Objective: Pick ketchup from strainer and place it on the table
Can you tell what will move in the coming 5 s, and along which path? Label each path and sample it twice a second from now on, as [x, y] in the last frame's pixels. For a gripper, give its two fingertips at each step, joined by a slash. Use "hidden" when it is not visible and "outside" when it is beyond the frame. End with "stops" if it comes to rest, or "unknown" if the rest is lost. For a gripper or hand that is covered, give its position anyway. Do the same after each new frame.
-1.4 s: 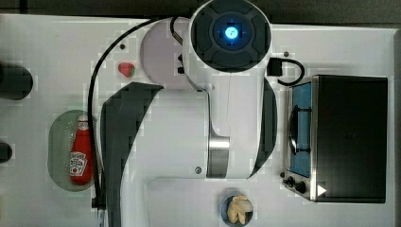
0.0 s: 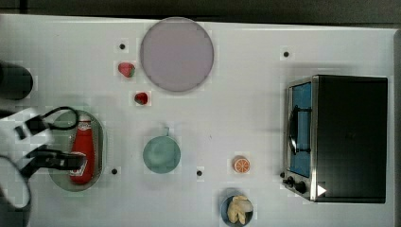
red ketchup bottle: [82, 151] [82, 151] [82, 151] [82, 151] [81, 150] [76, 148] [59, 145] [66, 127] [107, 89] [175, 75] hidden
gripper: [77, 158]/[40, 151] [47, 159]/[10, 159] [84, 165]/[55, 165] [91, 167]/[63, 167] [94, 161]/[69, 159] [86, 159]/[67, 157] [59, 162]/[37, 157] [53, 152]/[28, 146] [107, 111]/[83, 101] [202, 93]/[184, 76] [237, 128]/[222, 111]

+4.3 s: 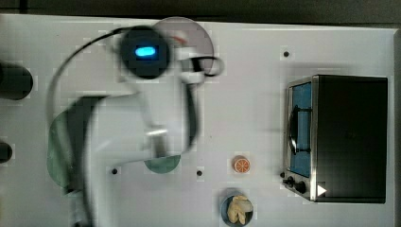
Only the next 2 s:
gripper: [168, 93]/[147, 79] [238, 113]/[223, 96] [224, 134]/[210, 118] [210, 144]/[192, 128] [219, 142]/[199, 123]

